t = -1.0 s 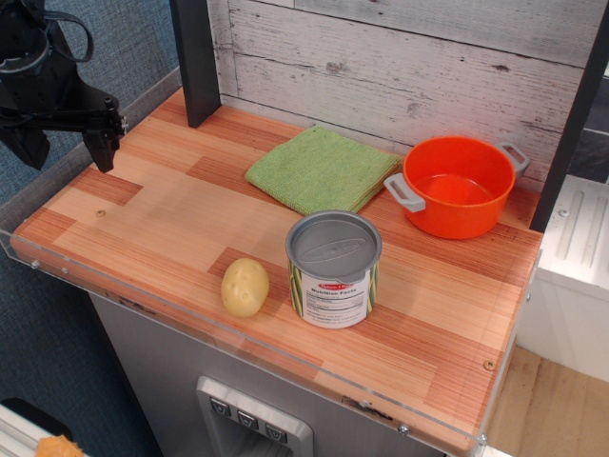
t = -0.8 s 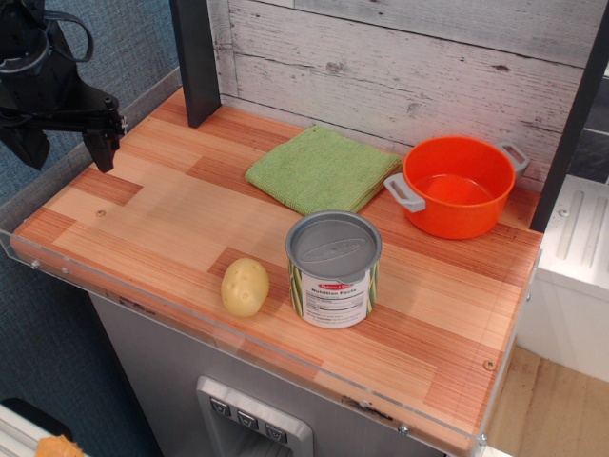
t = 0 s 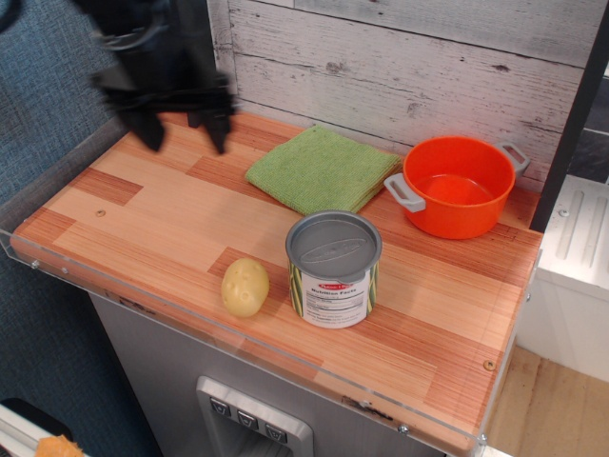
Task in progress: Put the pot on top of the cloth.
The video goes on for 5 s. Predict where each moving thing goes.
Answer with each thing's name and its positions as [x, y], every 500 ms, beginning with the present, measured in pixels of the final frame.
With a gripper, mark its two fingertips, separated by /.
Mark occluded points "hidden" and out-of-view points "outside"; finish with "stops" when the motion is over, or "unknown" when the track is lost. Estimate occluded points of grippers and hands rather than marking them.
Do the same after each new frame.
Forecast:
orange pot with grey handles: [458, 187] [458, 187] [458, 187] [459, 188] [460, 189] [449, 171] [402, 146] [328, 125] [295, 114] [305, 131] [317, 146]
black robot gripper: [155, 150]/[221, 153] [274, 122]/[337, 126] [368, 132]/[431, 142] [383, 157]/[425, 164] [399, 181]/[420, 187] [384, 169]/[406, 173] [340, 154]/[360, 150] [279, 151]/[298, 135] [258, 146]/[276, 129] [274, 163]/[291, 143] [286, 179]/[304, 157]

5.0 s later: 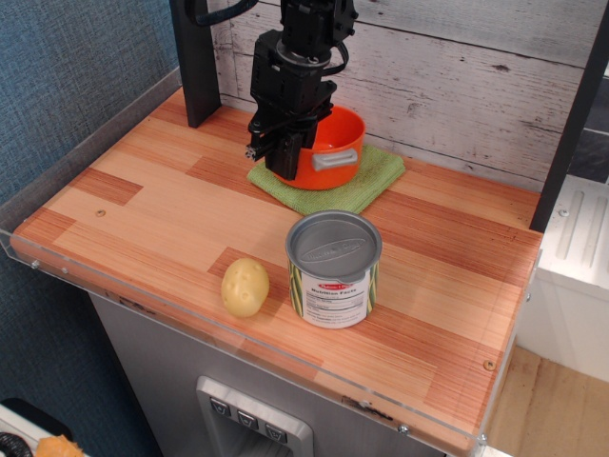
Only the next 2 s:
black robot gripper: [286, 179]/[304, 157] [277, 186]/[307, 156] [251, 162]/[298, 134] [185, 156]/[250, 141] [117, 143]/[187, 135]

